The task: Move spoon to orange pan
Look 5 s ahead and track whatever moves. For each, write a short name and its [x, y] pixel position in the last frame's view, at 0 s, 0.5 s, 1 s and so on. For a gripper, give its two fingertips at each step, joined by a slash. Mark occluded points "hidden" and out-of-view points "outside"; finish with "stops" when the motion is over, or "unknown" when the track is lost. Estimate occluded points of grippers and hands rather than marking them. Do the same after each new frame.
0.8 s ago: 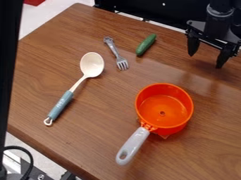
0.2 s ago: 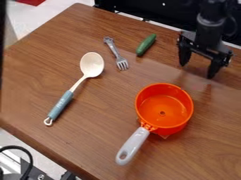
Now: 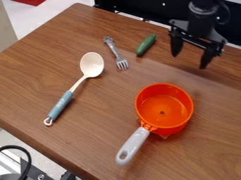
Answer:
white ladle spoon with blue handle: [76, 86] [76, 86] [76, 86] [76, 86] [76, 86] [76, 86] [77, 85] [81, 80] [98, 66] [114, 72] [125, 83]
black robot gripper: [174, 56]/[202, 68] [134, 47]/[161, 60] [98, 63]/[122, 77] [61, 78]/[82, 93] [54, 88]/[74, 101] [55, 97]/[73, 107] [56, 101]/[70, 109] [60, 97]/[70, 102] [76, 83]/[86, 89] [89, 89]/[99, 95] [100, 96]/[108, 103]

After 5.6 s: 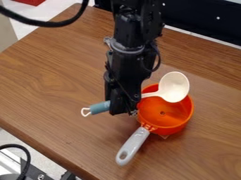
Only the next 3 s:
white ladle spoon with blue handle: [139, 95] [140, 103] [140, 108] [142, 110] stops
black robot gripper: [113, 105]/[119, 113] [114, 109]/[121, 120] [114, 106]/[123, 125] [115, 97]/[127, 125] [116, 85]/[131, 110] [136, 71]/[159, 91] [149, 60]/[177, 77]

